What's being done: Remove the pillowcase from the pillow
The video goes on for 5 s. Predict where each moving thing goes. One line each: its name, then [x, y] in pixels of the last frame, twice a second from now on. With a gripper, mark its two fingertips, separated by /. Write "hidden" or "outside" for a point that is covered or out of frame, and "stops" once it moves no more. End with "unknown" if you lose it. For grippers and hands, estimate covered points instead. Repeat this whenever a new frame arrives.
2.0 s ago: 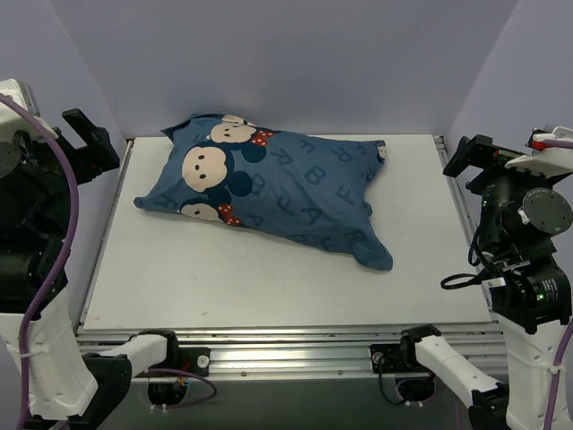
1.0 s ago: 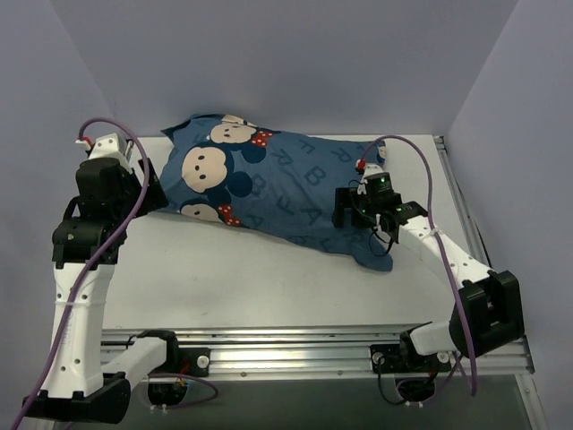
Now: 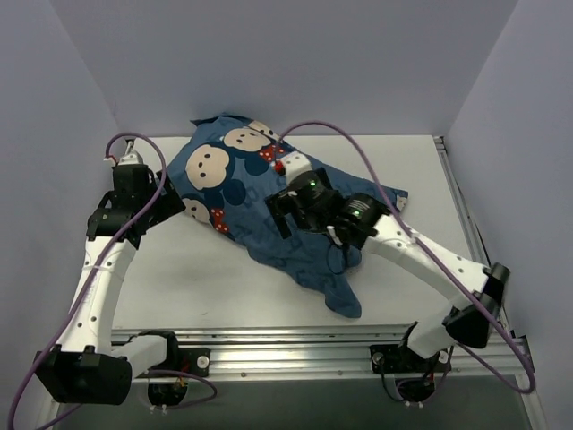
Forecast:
blue cartoon pillowcase: [274, 204] [276, 201] [272, 199] [249, 216] [290, 224] [297, 222] [298, 222] [285, 221] [252, 218] stops
robot's left gripper: [150, 217]/[179, 203] [136, 242]/[164, 224] [130, 241]/[159, 224] [93, 194]/[129, 176] [131, 205]/[164, 193] [195, 211]/[226, 206] [236, 209]/[264, 203] [231, 201]/[231, 201] [202, 199]/[209, 197] [232, 186]/[261, 197] [248, 196]/[275, 213]
robot's right gripper: [280, 221]/[314, 201] [260, 239]/[277, 211] [268, 220]/[270, 218] [246, 177]/[249, 174] [319, 179]/[328, 180] [342, 147]/[375, 154] [337, 207]/[369, 209] [329, 204]/[358, 205] [345, 189]/[375, 197] [343, 225]/[372, 233] [384, 209]/[409, 228]

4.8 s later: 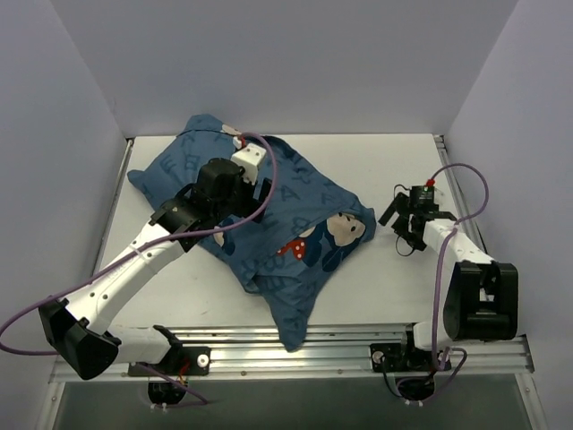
blue cartoon pillowcase: [251, 216] [251, 216] [248, 210] [245, 206] [244, 205] [244, 205] [243, 208] [234, 213] [235, 219] [235, 221] [235, 226]
white pillow: hidden hidden hidden hidden hidden hidden [245, 201] [236, 206] [239, 212] [245, 214] [243, 220]
robot's left gripper: [239, 190]/[267, 203] [278, 213]/[299, 238] [291, 207]/[310, 229] [288, 200]/[308, 222] [295, 199]/[314, 221] [293, 198]/[307, 214] [258, 175]/[265, 179] [241, 178]/[250, 182] [255, 194]/[264, 198] [254, 202]/[263, 205] [255, 202]/[275, 209]
robot's right gripper: [382, 224]/[408, 242] [360, 198]/[386, 211] [325, 227]/[347, 236] [316, 230]/[324, 233] [318, 231]/[319, 231] [319, 231]/[321, 232] [331, 231]/[333, 231] [347, 226]/[356, 229] [303, 189]/[333, 191] [364, 212]/[367, 213] [344, 224]/[346, 225]

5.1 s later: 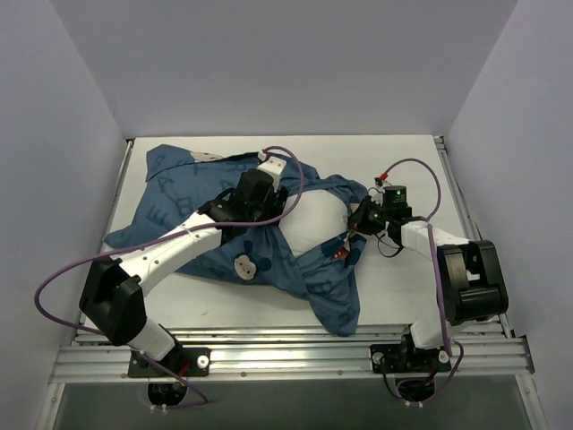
blue cartoon pillowcase: [235, 227] [228, 224] [224, 224] [222, 223] [221, 223] [219, 224] [219, 232] [219, 240] [218, 238] [219, 232] [220, 230]
white pillow: [243, 220] [235, 218] [230, 218] [228, 217] [227, 217] [225, 218] [226, 226] [226, 233] [227, 230] [227, 223] [227, 221]
robot's left gripper: [256, 201]/[279, 211] [294, 193]/[321, 213] [309, 202]/[331, 220] [296, 203]/[320, 214] [298, 209]/[313, 216] [300, 221]/[300, 221] [295, 231]/[295, 231] [283, 234]/[283, 234] [282, 204]/[282, 204] [299, 193]/[299, 193] [302, 187]/[302, 187]
robot's right gripper: [343, 224]/[345, 224] [335, 228]/[337, 229] [330, 231]/[332, 232] [327, 234]/[329, 235] [327, 235]/[328, 235] [327, 221]/[329, 221] [340, 214]/[342, 215] [338, 225]/[340, 226] [332, 236]/[334, 236] [329, 206]/[348, 212] [304, 226]/[322, 231]

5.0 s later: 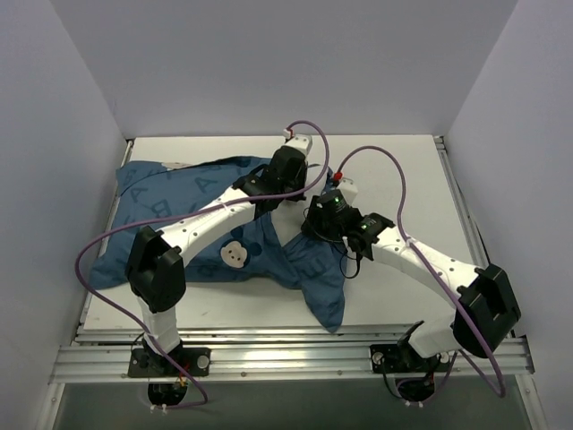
blue cartoon pillowcase: [220, 230] [215, 231] [213, 237] [210, 241] [225, 246] [234, 242] [239, 225] [249, 205] [245, 194] [242, 192] [238, 188]
white pillow: [227, 221] [228, 224] [231, 229] [233, 232] [239, 241] [244, 238] [248, 223] [254, 203] [252, 194] stops
robot's left gripper: [302, 187]/[302, 187] [285, 169]/[285, 169] [283, 169]/[283, 169] [286, 166]/[286, 166] [283, 165]/[306, 170] [219, 218]/[249, 217] [235, 186]/[263, 186] [249, 197]/[275, 200] [250, 251]/[274, 260] [260, 257]/[281, 266] [266, 252]/[266, 252]
robot's right gripper: [304, 226]/[321, 231] [336, 247]/[338, 247] [337, 257]/[339, 258] [326, 255]/[328, 255] [347, 236]/[374, 245] [327, 236]/[356, 240] [301, 251]/[327, 250] [304, 243]/[313, 243] [303, 225]/[306, 225] stops

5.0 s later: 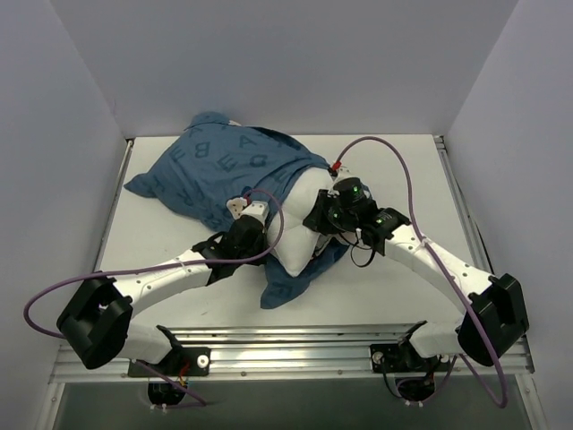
blue cartoon pillowcase: [238, 188] [248, 182] [257, 184] [256, 186] [253, 184] [242, 199] [234, 211] [234, 214] [236, 217] [237, 210] [236, 205]
white pillow: [252, 191] [269, 197] [281, 212] [280, 212] [278, 210] [278, 215] [276, 225] [278, 231] [281, 239] [283, 235] [282, 230]
robot's left gripper: [265, 251]/[265, 251] [235, 230]/[235, 230] [226, 228]/[242, 223] [272, 164]/[298, 179] [307, 185]/[323, 199] [285, 161]/[285, 161] [250, 157]/[250, 157] [265, 164]/[275, 166] [217, 160]/[248, 160] [188, 228]/[217, 223] [219, 238]/[245, 241]
robot's right gripper: [304, 223]/[307, 223] [318, 226]/[322, 226] [325, 266]/[328, 265] [322, 261]/[325, 260] [320, 256]/[323, 256] [327, 249]/[331, 248] [338, 259]/[341, 258] [320, 241]/[347, 235] [279, 256]/[307, 232] [282, 252]/[286, 247] [284, 238]/[287, 236]

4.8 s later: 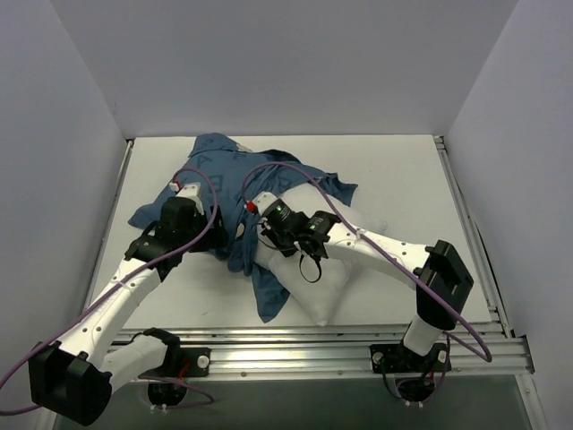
blue cartoon pillowcase: [235, 206] [236, 203] [243, 202] [256, 197] [269, 193] [268, 193] [261, 193] [262, 193] [257, 201] [241, 214] [216, 221]
white pillow: [282, 231] [282, 228] [293, 234] [300, 243] [299, 251] [294, 254] [290, 253] [291, 253] [304, 257] [312, 254] [305, 225]
robot's left gripper: [201, 238]/[228, 235] [231, 237]/[248, 240] [211, 220]/[211, 220] [225, 209]/[225, 209] [208, 193]/[233, 194] [268, 163]/[292, 179] [291, 172]/[311, 190] [302, 190]/[313, 201] [299, 180]/[299, 180] [242, 155]/[242, 155] [211, 152]/[211, 152]
robot's right gripper: [283, 244]/[285, 242] [284, 239]/[286, 237] [307, 231]/[309, 229] [319, 250]/[322, 248] [323, 245]/[345, 237] [323, 222]/[346, 224] [316, 228]/[319, 228] [318, 227]/[320, 227] [332, 219]/[335, 218] [355, 230]/[358, 229] [364, 224]/[367, 224]

